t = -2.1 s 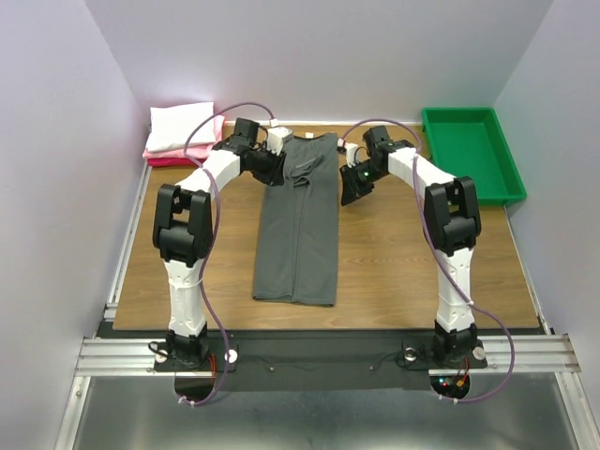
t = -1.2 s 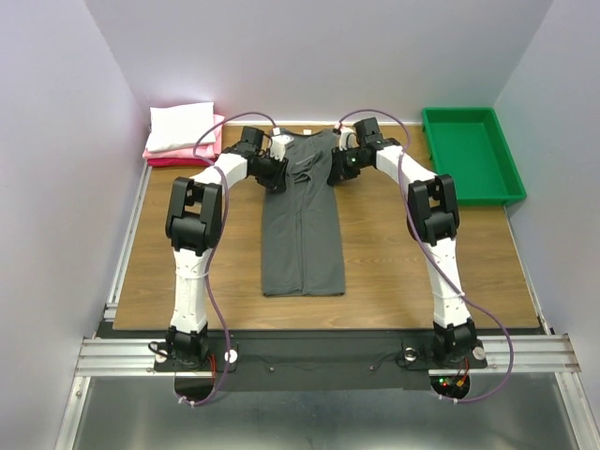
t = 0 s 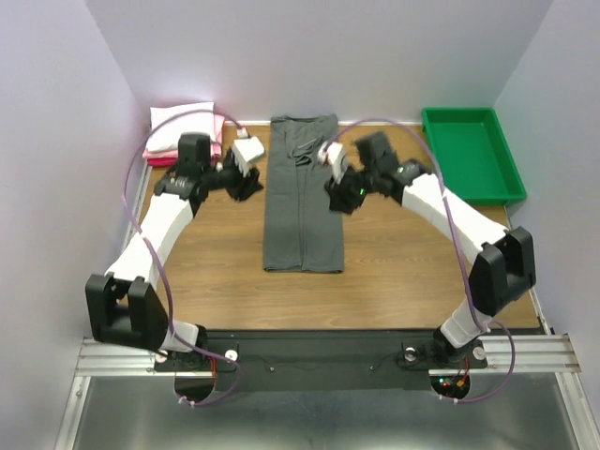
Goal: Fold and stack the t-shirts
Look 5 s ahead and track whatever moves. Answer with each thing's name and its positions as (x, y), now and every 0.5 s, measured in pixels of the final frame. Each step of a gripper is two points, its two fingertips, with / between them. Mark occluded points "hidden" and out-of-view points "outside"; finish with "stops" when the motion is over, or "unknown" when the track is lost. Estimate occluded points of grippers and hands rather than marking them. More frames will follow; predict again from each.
dark gray t-shirt: (303, 195) (303, 195) (303, 195) (303, 195) (302, 198) (303, 194) (302, 183) (302, 176) stops
robot's left gripper: (257, 175)/(264, 187) (268, 252)/(270, 267) (271, 255)/(272, 270) (273, 262)/(274, 273) (273, 270)/(273, 270) (279, 251)/(279, 251) (276, 198)/(276, 198) (279, 178)/(279, 178) (271, 157)/(276, 171) (261, 190)/(266, 205) (271, 207)/(274, 225)
robot's right gripper: (330, 208)/(337, 197) (343, 278)/(347, 265) (334, 275)/(337, 260) (331, 274)/(333, 266) (337, 273)/(337, 273) (340, 255)/(340, 255) (335, 203)/(335, 203) (334, 178)/(334, 178) (334, 170)/(340, 159) (340, 206)/(343, 199) (333, 226)/(336, 219)

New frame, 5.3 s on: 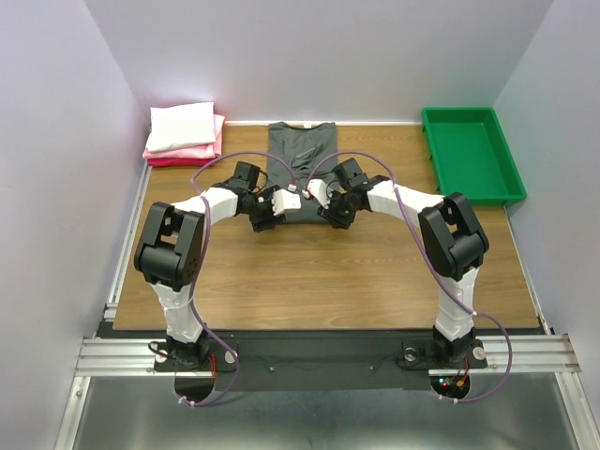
dark gray t-shirt: (302, 174) (302, 180) (305, 210) (308, 243) (305, 237) (306, 253) (307, 270) (306, 266) (301, 239) (311, 212) (312, 212)
robot's left gripper: (272, 210)/(274, 226) (274, 218)/(274, 218) (280, 254)/(280, 254) (284, 256)/(284, 256) (268, 216)/(268, 216) (274, 243)/(274, 243) (272, 220)/(275, 233) (284, 246)/(284, 250) (284, 212)/(286, 215) (272, 170)/(276, 174) (303, 234)/(305, 235)
robot's right gripper: (333, 226)/(335, 220) (338, 223)/(338, 223) (355, 249)/(355, 249) (351, 233)/(351, 233) (335, 208)/(335, 208) (343, 235)/(343, 235) (341, 215)/(343, 211) (331, 249)/(331, 249) (326, 219)/(326, 219) (328, 180)/(333, 178) (322, 226)/(324, 226)

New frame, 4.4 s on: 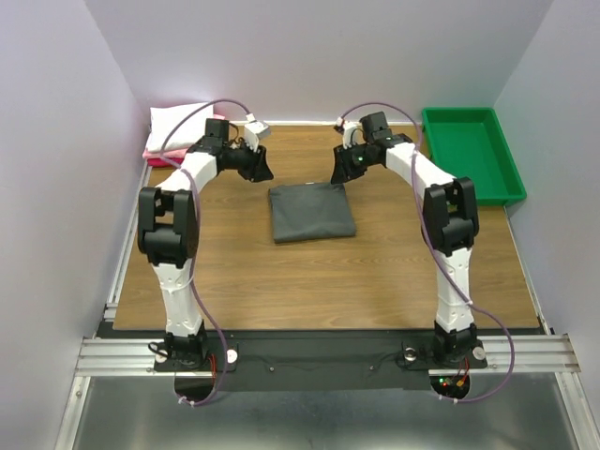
dark gray t-shirt: (311, 212) (312, 212) (311, 211) (311, 211) (315, 204) (319, 198) stops
robot's left gripper: (271, 174)/(275, 177) (304, 229)/(307, 230) (286, 234)/(288, 234) (292, 179)/(294, 181) (279, 185)/(281, 184) (232, 134)/(251, 142) (177, 131)/(206, 134) (188, 167)/(215, 168) (222, 211)/(240, 202) (260, 211)/(274, 198) (282, 203)/(292, 188)
robot's right gripper: (330, 183)/(335, 182) (322, 222)/(324, 223) (329, 224)/(331, 225) (316, 162)/(318, 162) (330, 177)/(331, 178) (330, 153)/(340, 150) (277, 220)/(284, 208) (287, 226)/(291, 218) (291, 219)/(291, 219) (290, 205)/(290, 205) (288, 207)/(288, 207)

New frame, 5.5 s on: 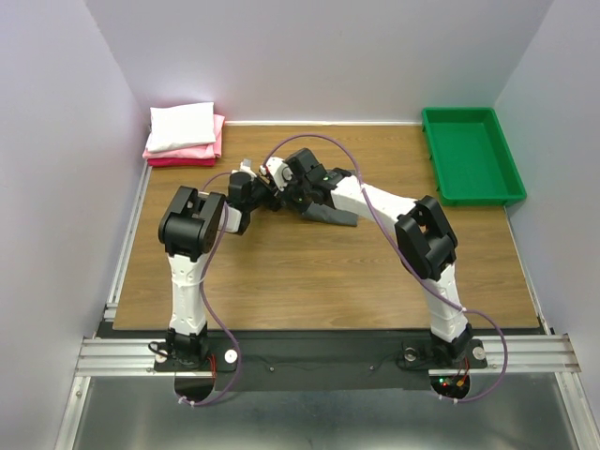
dark gray t-shirt: (320, 197) (319, 197) (287, 165) (233, 140) (229, 131) (223, 119) (218, 109) (205, 109) (196, 114) (194, 122) (191, 122)
robot's left gripper: (292, 194)/(297, 182) (295, 186)/(295, 186) (267, 149)/(267, 149) (225, 114)/(225, 114) (221, 105)/(221, 105) (216, 88)/(216, 88) (213, 81)/(213, 81) (193, 81)/(193, 81) (177, 99)/(177, 99) (168, 104)/(168, 104) (159, 106)/(162, 108)
robot's right gripper: (289, 208)/(289, 208) (289, 208)/(289, 208) (311, 187)/(329, 173) (322, 192)/(340, 179) (322, 193)/(340, 179) (322, 193)/(340, 179) (321, 193)/(340, 180) (321, 194)/(339, 180) (319, 197)/(337, 184) (319, 201)/(336, 189) (318, 203)/(336, 191)

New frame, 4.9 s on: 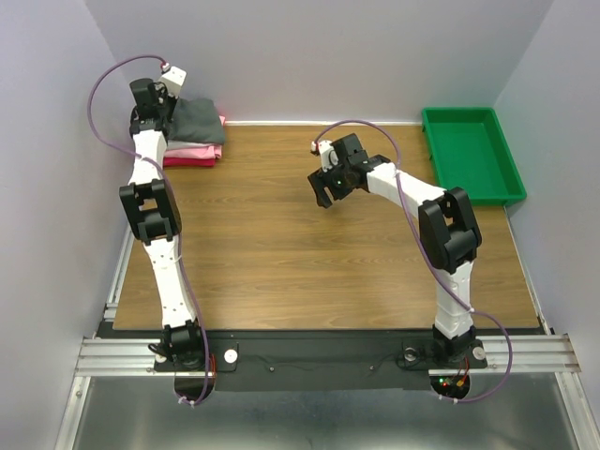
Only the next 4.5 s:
dark gray t-shirt: (192, 122) (187, 123) (186, 123) (186, 123) (185, 123) (183, 123) (182, 123) stops
robot's left gripper: (162, 104)/(162, 104) (131, 103)/(157, 115) (128, 89)/(147, 101) (142, 124)/(156, 141) (155, 137)/(166, 155) (159, 147)/(160, 148) (151, 142)/(151, 142) (143, 143)/(148, 152) (136, 116)/(155, 139) (143, 88)/(175, 104)
robot's right gripper: (318, 203)/(336, 191) (319, 204)/(337, 191) (322, 204)/(339, 192) (322, 206)/(339, 193) (322, 206)/(339, 193) (322, 206)/(339, 193) (322, 206)/(339, 193) (322, 206)/(339, 193) (329, 202)/(349, 189) (371, 178)/(398, 170)

